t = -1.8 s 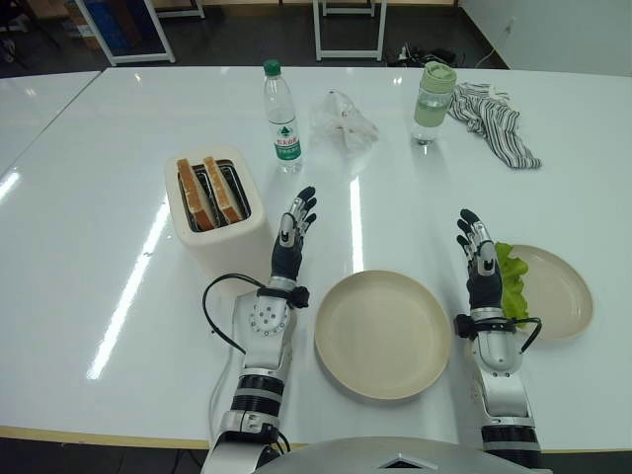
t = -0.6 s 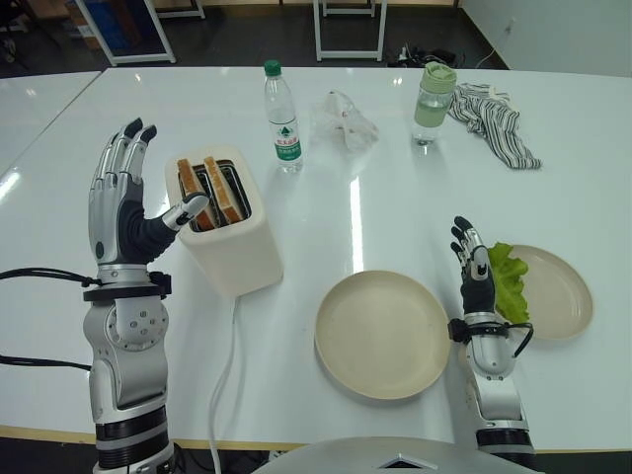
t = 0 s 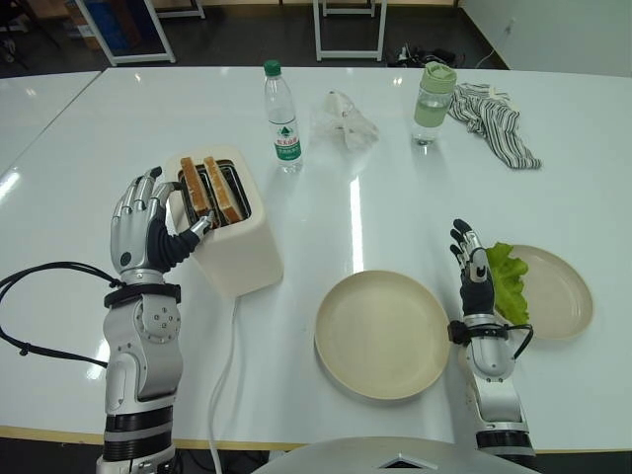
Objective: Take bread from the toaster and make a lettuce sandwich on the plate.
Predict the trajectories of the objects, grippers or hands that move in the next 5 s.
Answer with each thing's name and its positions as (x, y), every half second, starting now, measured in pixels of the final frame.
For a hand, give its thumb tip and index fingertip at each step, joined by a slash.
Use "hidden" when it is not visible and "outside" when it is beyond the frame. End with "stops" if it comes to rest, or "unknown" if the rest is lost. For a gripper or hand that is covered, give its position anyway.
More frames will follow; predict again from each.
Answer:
slice of white bread: (199, 197) (199, 196) (200, 198) (200, 197) (198, 196) (197, 195) (195, 189) (181, 147) (322, 211) (372, 307) (379, 343)
left robot hand: (212, 213)/(181, 186) (208, 216)/(180, 195) (234, 221)/(187, 193) (222, 223)/(176, 196) (215, 217)/(176, 195) (208, 210)/(178, 192) (198, 199)/(176, 184) (173, 139)/(143, 117) (300, 188)/(281, 160) (380, 285)/(375, 260) (402, 326)/(404, 285)
right robot hand: (479, 251)/(457, 221) (477, 254)/(456, 225) (475, 254)/(454, 225) (475, 256)/(454, 228) (475, 259)/(454, 231) (474, 262)/(453, 234) (471, 263)/(452, 235) (466, 264)/(448, 237) (481, 260)/(466, 233) (514, 253)/(498, 224) (524, 253)/(506, 222)

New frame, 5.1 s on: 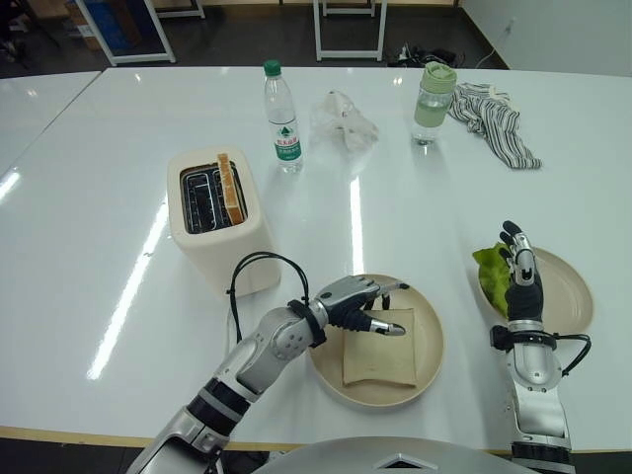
green lettuce leaf: (502, 282) (502, 282) (502, 282) (502, 283) (502, 283) (502, 280) (501, 282) (437, 286) (384, 331) (378, 338) (377, 331)
left robot hand: (404, 332)/(407, 286) (393, 312)/(403, 232) (332, 286)/(344, 222) (333, 287)/(344, 224) (336, 289)/(344, 231) (338, 289)/(345, 233) (338, 289)/(345, 234) (337, 290)/(344, 236) (338, 289)/(344, 235) (339, 291)/(344, 238) (340, 292)/(345, 240)
right robot hand: (524, 253)/(507, 222) (526, 257)/(521, 220) (518, 283)/(558, 236) (514, 303)/(527, 279) (509, 300)/(525, 276) (503, 308)/(519, 283) (512, 307)/(517, 292) (469, 301)/(467, 279) (416, 332)/(412, 311) (408, 338)/(403, 317) (404, 341)/(400, 318)

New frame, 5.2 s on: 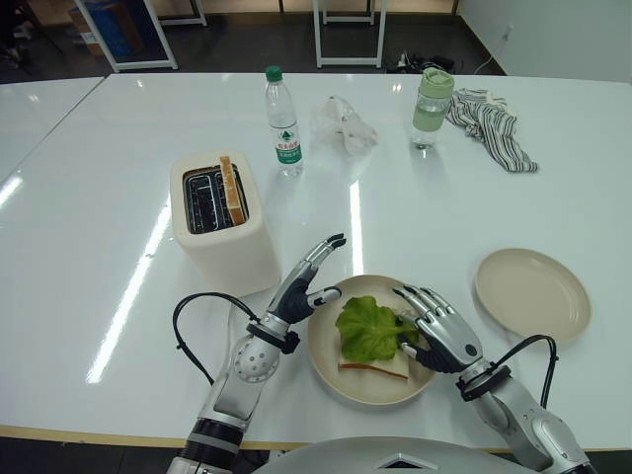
slice of white bread: (233, 198) (233, 198) (233, 198) (232, 197) (229, 194) (226, 192) (218, 103) (308, 159) (381, 256) (384, 298) (381, 317)
left robot hand: (341, 292)/(346, 241) (333, 282)/(332, 225) (294, 231)/(260, 157) (254, 198)/(205, 154) (246, 203)/(210, 170) (238, 207)/(216, 187) (198, 132)/(172, 110) (276, 180)/(255, 153) (347, 241)/(340, 219) (360, 270)/(356, 253) (362, 288)/(359, 272)
right robot hand: (402, 344)/(398, 319) (435, 335)/(430, 294) (516, 298)/(496, 236) (497, 295)/(487, 251) (496, 296)/(488, 252) (496, 296)/(490, 253) (491, 299)/(486, 254) (491, 299)/(487, 255) (497, 298)/(493, 256) (501, 298)/(498, 257) (496, 299)/(494, 257)

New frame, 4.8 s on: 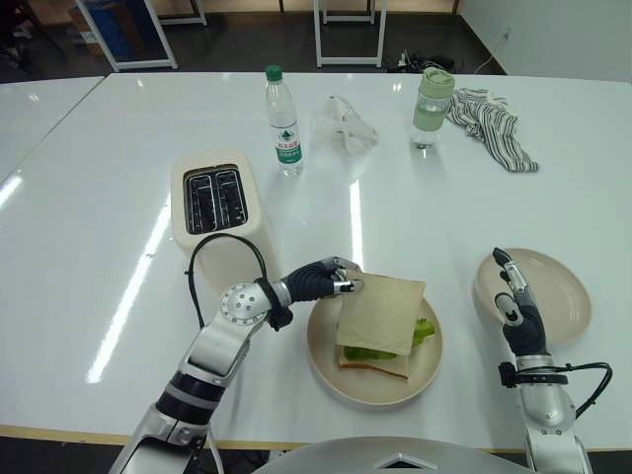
slice of white bread: (374, 342) (374, 342) (374, 342) (372, 340) (368, 337) (365, 335) (361, 330) (359, 327) (359, 327) (359, 327) (368, 299)
slice of white bread: (380, 312) (381, 324) (380, 326) (376, 327) (372, 330) (369, 328) (364, 322) (362, 319) (362, 319) (362, 319) (370, 292)
green lettuce leaf: (381, 329) (381, 330) (381, 331) (378, 330) (373, 327) (370, 324) (365, 318) (363, 316) (363, 316) (363, 316) (371, 290)
round beige plate: (374, 340) (374, 340) (374, 340) (370, 337) (362, 331) (360, 330) (359, 330) (359, 330) (359, 330) (359, 330) (367, 301)
left robot hand: (361, 284)/(358, 268) (364, 294)/(360, 278) (363, 296)/(360, 281) (362, 298)/(358, 283) (354, 260)/(346, 241) (345, 240)/(336, 206) (334, 242)/(330, 210) (326, 267)/(323, 244) (309, 324)/(309, 310) (284, 395)/(291, 385) (313, 372)/(318, 360)
right robot hand: (500, 298)/(497, 258) (490, 301)/(490, 255) (400, 376)/(399, 301) (364, 410)/(358, 331) (357, 411)/(354, 337) (354, 405)/(351, 334) (348, 397)/(345, 326) (378, 358)/(381, 296) (414, 368)/(416, 325) (439, 424)/(432, 403) (397, 395)/(390, 378)

